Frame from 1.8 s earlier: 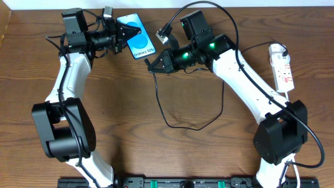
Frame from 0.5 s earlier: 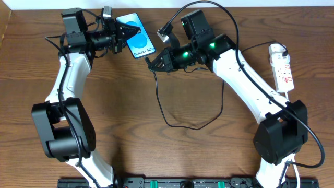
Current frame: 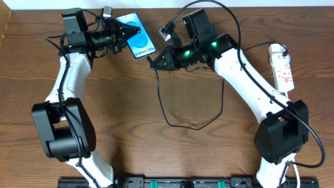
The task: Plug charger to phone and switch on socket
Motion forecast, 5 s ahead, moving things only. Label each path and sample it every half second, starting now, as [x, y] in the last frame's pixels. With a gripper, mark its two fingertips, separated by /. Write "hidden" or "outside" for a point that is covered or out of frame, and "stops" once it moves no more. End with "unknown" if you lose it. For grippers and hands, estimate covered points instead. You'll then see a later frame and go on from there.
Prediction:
blue Galaxy smartphone: [136, 36] [137, 35] [137, 34] [138, 34] [139, 36] [144, 53] [153, 79] [157, 88] [157, 89] [155, 90] [154, 90]
black charging cable: [223, 97] [223, 97] [223, 97] [222, 97] [222, 98] [225, 102] [232, 107] [234, 110] stops
robot's left gripper: [140, 31]/[140, 30] [141, 30]/[141, 30] [142, 29]/[142, 29] [142, 30]/[142, 29] [145, 32]/[145, 32] [148, 51]/[148, 50] [159, 79]/[159, 78] [159, 87]/[160, 87] [158, 88]/[159, 87] [157, 88]/[160, 86] [153, 89]/[161, 84]
robot's right gripper: [153, 66]/[153, 66] [152, 65]/[152, 65] [151, 63]/[151, 63] [151, 64]/[151, 64] [153, 65]/[158, 65] [180, 54]/[186, 56] [190, 58]/[197, 59] [192, 62]/[199, 63] stops

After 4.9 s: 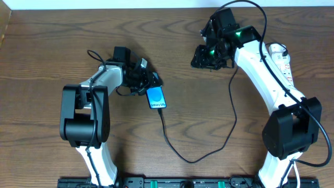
robot's left gripper: [154, 89]/[161, 85] [151, 89]/[160, 84] [144, 89]/[156, 83] [139, 89]/[152, 83] [123, 80]/[137, 73] [98, 70]/[121, 59] stops
robot's right gripper: [193, 64]/[201, 65] [192, 64]/[201, 65] [192, 64]/[201, 65] [192, 64]/[201, 65] [192, 65]/[202, 65] [192, 64]/[201, 65] [192, 64]/[201, 65] [208, 63]/[208, 63] [253, 48]/[253, 48] [307, 50]/[307, 50] [301, 58]/[301, 58]

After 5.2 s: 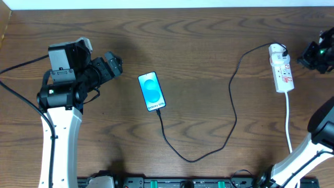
robot's right gripper: [298, 60]/[298, 60] [295, 60]/[295, 60] [289, 63]/[289, 63] [289, 64]/[289, 64] [288, 65]/[288, 65] [288, 65]/[288, 65] [286, 66]/[286, 66] [299, 66]/[299, 66] [317, 36]/[317, 36] [254, 70]/[283, 72] [255, 78]/[285, 80]

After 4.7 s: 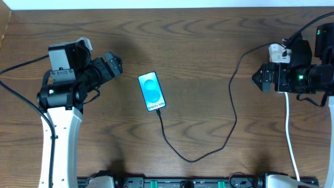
robot's right gripper: [254, 78]/[284, 80] [255, 78]/[285, 80] [255, 78]/[285, 80] [255, 78]/[285, 80] [255, 78]/[285, 80] [256, 72]/[287, 73] [248, 55]/[281, 41] [244, 98]/[275, 83] [237, 111]/[266, 98] [235, 115]/[263, 101] [235, 115]/[263, 101]

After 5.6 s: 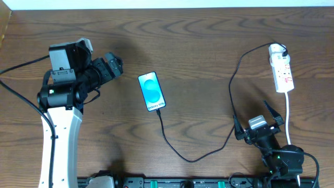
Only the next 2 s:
robot's left gripper: [98, 70]/[121, 60] [83, 81]/[112, 76] [89, 103]/[118, 103] [89, 107]/[118, 106] [89, 107]/[118, 106]

